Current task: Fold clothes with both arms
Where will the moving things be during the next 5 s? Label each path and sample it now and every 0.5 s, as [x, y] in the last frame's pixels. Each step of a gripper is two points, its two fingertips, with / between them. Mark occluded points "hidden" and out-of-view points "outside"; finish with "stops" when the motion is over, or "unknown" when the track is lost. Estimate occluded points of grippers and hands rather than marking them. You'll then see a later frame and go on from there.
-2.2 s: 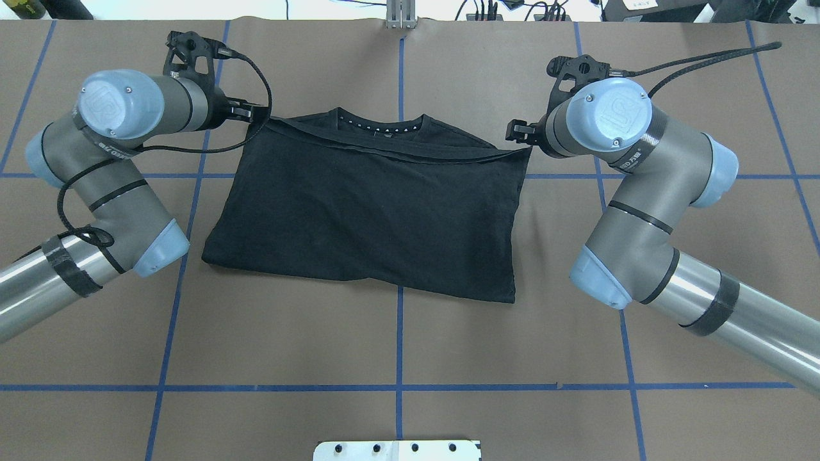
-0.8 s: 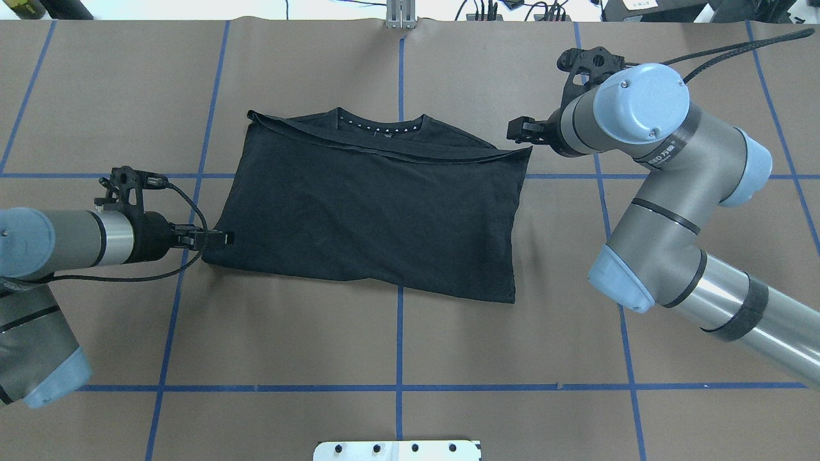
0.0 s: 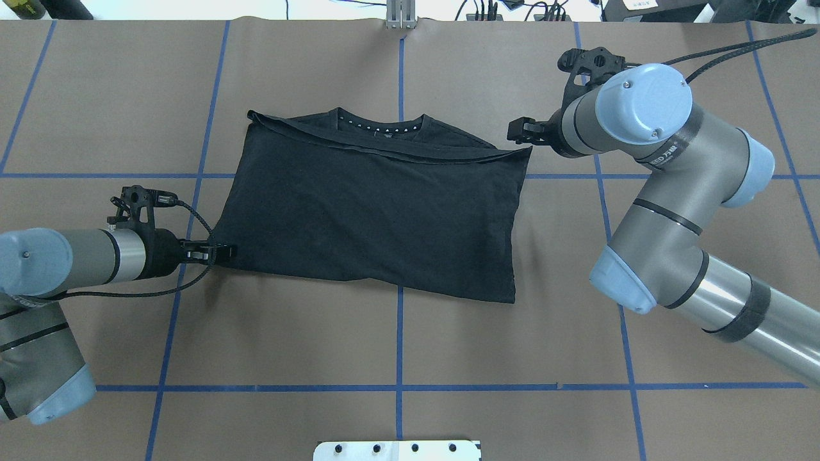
black T-shirt: [377, 205] [377, 205] [371, 206] [365, 208] [351, 200] [331, 186] [305, 170] [296, 165] stops
robot's left gripper: [209, 245]/[237, 250] [210, 247]/[235, 251] [222, 248]/[230, 250] [211, 250]/[212, 250] [181, 199]/[182, 199] [177, 113]/[178, 113] [168, 71]/[169, 72] [150, 63]/[180, 77] [138, 67]/[178, 86] stops
robot's right gripper: [519, 139]/[569, 146] [519, 140]/[568, 147] [519, 140]/[568, 147] [518, 140]/[567, 147] [515, 142]/[564, 149] [512, 142]/[561, 149] [504, 148]/[553, 155] [458, 133]/[505, 143] [411, 111]/[453, 126] [392, 124]/[429, 136] [385, 132]/[417, 141]

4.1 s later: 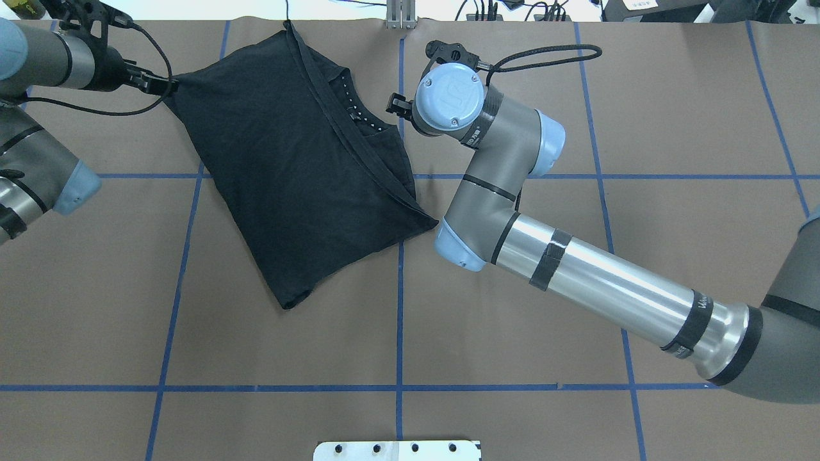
black T-shirt: [296, 165] [296, 165] [296, 165] [296, 165] [296, 165] [296, 165] [296, 165] [302, 170] [321, 194] [342, 210] [347, 212]
robot's right gripper: [404, 114]/[445, 128] [390, 127]/[426, 138] [384, 132]/[416, 141] [384, 131]/[412, 137] [386, 132]/[407, 137] [388, 134]/[403, 137] [391, 135]/[392, 135] [397, 144]/[397, 144] [418, 198]/[419, 199] [443, 234]/[444, 234] [446, 238]/[452, 239]

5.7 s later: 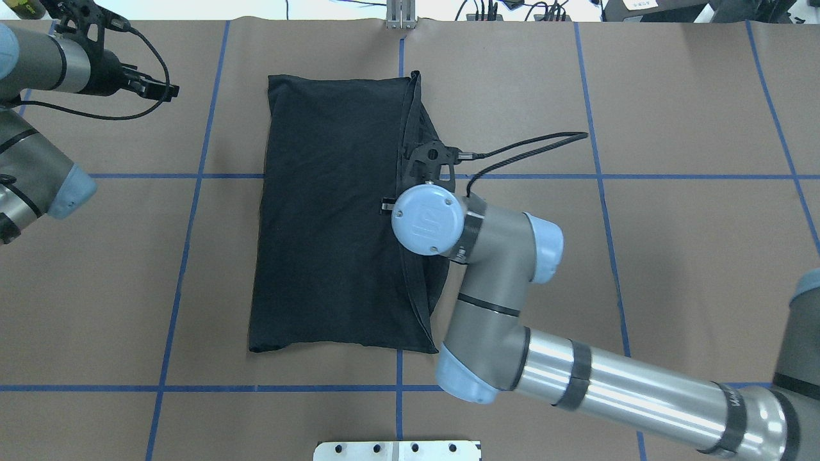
robot's right gripper: [401, 206]/[447, 211] [386, 200]/[430, 200] [397, 207]/[440, 204] [406, 210]/[449, 203] [433, 204]/[475, 192] [458, 210]/[504, 198] [419, 219]/[467, 214] [402, 250]/[449, 249] [420, 260]/[465, 257] [455, 268]/[502, 262] [430, 243]/[480, 242]

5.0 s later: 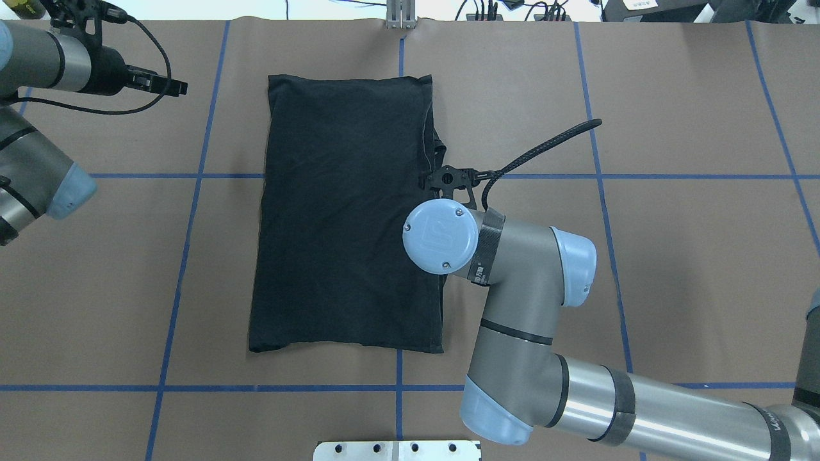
robot's left gripper: [147, 76]/[186, 90] [163, 122]/[202, 128] [193, 215]/[232, 218] [217, 283]/[261, 287] [229, 309]/[271, 311] [252, 318]/[283, 318] [255, 326]/[284, 327] [251, 328]/[281, 329] [260, 328]/[275, 329] [268, 328]/[269, 328] [269, 328]/[270, 328]
robot's right gripper: [433, 247]/[483, 244] [419, 220]/[470, 228] [437, 218]/[488, 226] [444, 219]/[495, 227] [445, 219]/[496, 227] [445, 220]/[496, 228] [445, 220]/[495, 228] [444, 220]/[495, 228] [445, 221]/[495, 229] [440, 230]/[489, 241] [429, 234]/[471, 246]

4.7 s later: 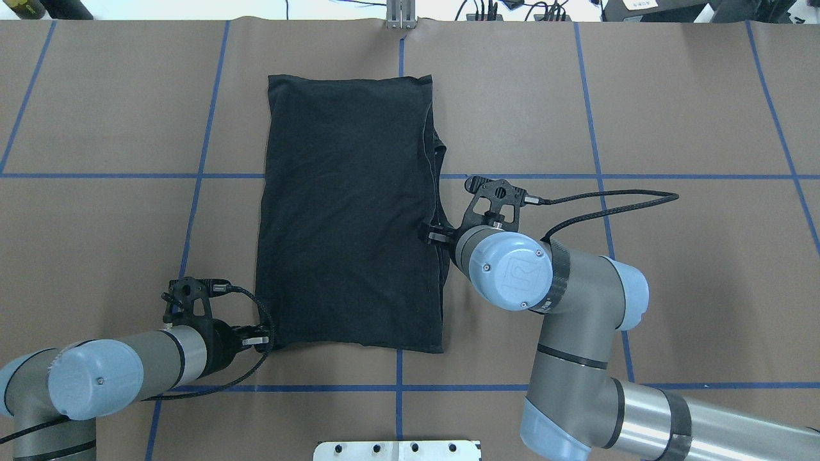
black T-shirt: [348, 213] [348, 213] [348, 213] [348, 213] [348, 213] [348, 213] [348, 213] [359, 218] [368, 229] [372, 251] [376, 257]
robot's left gripper: [269, 328]/[269, 328] [269, 328]/[270, 328] [269, 328]/[270, 328] [269, 328]/[269, 328] [269, 328]/[269, 328] [269, 328]/[269, 328] [269, 328]/[269, 328] [269, 329]/[270, 329] [279, 333]/[279, 333] [283, 347]/[284, 347] [287, 328]/[288, 328]
robot's right gripper: [436, 232]/[482, 244] [422, 232]/[460, 244] [418, 231]/[451, 241] [421, 239]/[448, 247] [415, 256]/[443, 264] [414, 272]/[442, 279] [421, 275]/[434, 279] [440, 285]/[442, 286] [441, 289]/[442, 290] [441, 307]/[444, 308] [448, 303]/[450, 303]

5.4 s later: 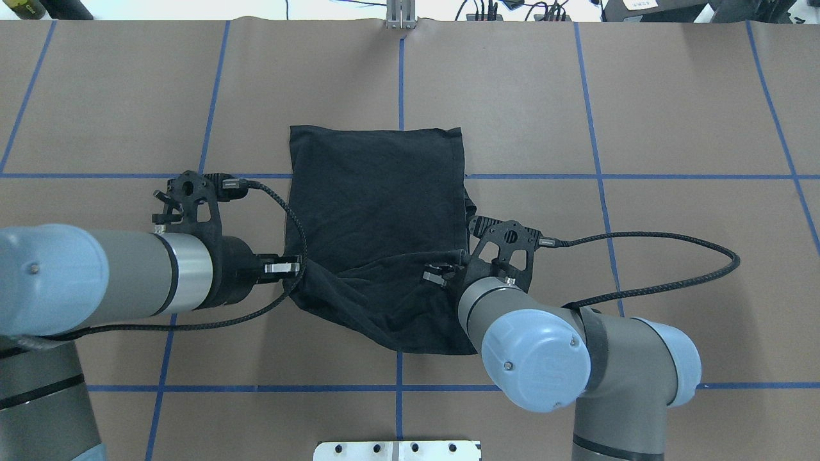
black T-shirt: [381, 236] [379, 214] [379, 201] [378, 195] [379, 192] [381, 187] [383, 180] stops
robot's left gripper: [301, 269]/[301, 269] [299, 216]/[300, 216] [291, 177]/[292, 177] [302, 155]/[303, 155] [302, 139]/[303, 139] [301, 139]/[301, 139] [295, 129]/[295, 129] [293, 125]/[294, 125] [275, 110]/[303, 111] [229, 93]/[275, 104] [226, 91]/[272, 103]
robot's right gripper: [452, 270]/[454, 270] [452, 233]/[455, 234] [446, 210]/[448, 210] [446, 187]/[448, 188] [442, 173]/[444, 174] [441, 166]/[442, 166] [447, 157]/[449, 157] [450, 156]/[452, 157] [424, 141]/[463, 154] [387, 148]/[434, 164] [352, 180]/[389, 191]

